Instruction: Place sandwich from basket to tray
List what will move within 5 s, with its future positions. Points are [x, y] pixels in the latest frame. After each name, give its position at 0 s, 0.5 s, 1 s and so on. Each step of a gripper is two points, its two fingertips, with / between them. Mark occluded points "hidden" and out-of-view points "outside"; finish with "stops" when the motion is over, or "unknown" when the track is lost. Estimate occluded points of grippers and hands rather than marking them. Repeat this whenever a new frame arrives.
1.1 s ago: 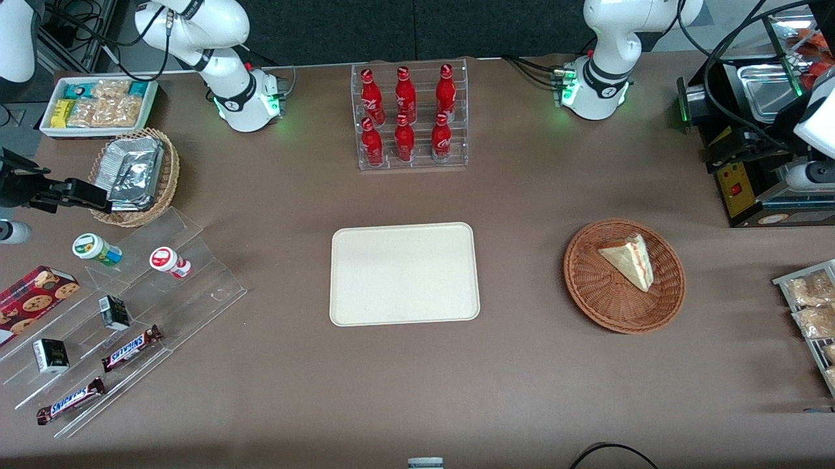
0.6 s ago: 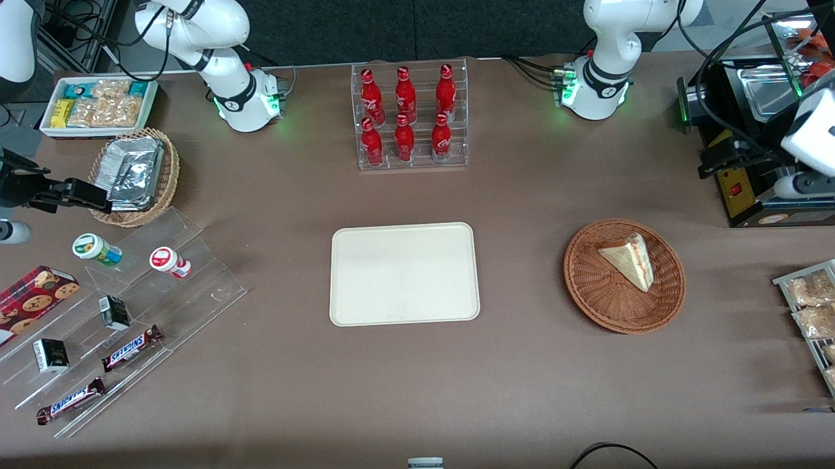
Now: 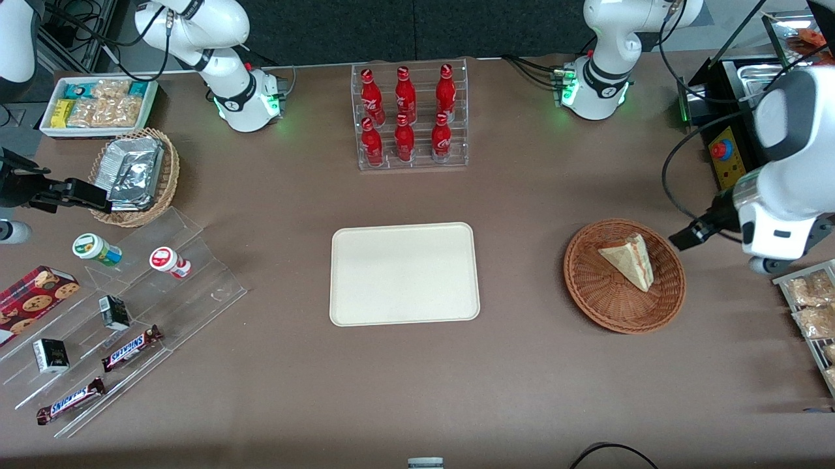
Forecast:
triangular sandwich: [630, 261] [630, 261] [630, 261] [630, 261] [630, 261] [630, 262] [628, 262] [603, 257] [519, 257] [442, 257] [428, 256]
gripper: [675, 239]/[710, 213] [650, 263]/[674, 235] [638, 269]/[658, 242] [626, 268]/[646, 241] [622, 266]/[643, 241] [623, 263]/[636, 247] [630, 256]/[635, 250] [604, 241]/[609, 237] [510, 234]/[517, 232] [439, 240]/[445, 239] [424, 241]/[430, 240]

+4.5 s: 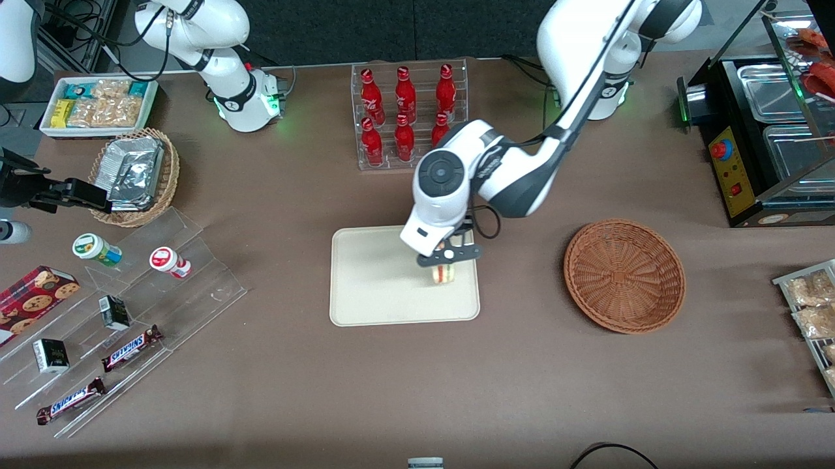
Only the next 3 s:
triangular sandwich: [442, 257] [429, 256] [419, 256] stops
gripper: [440, 240]/[446, 239] [425, 241]/[430, 240] [416, 242]/[421, 242] [413, 244]/[424, 243] [415, 258]/[450, 251] [483, 247]/[525, 231] [570, 225]/[618, 207]

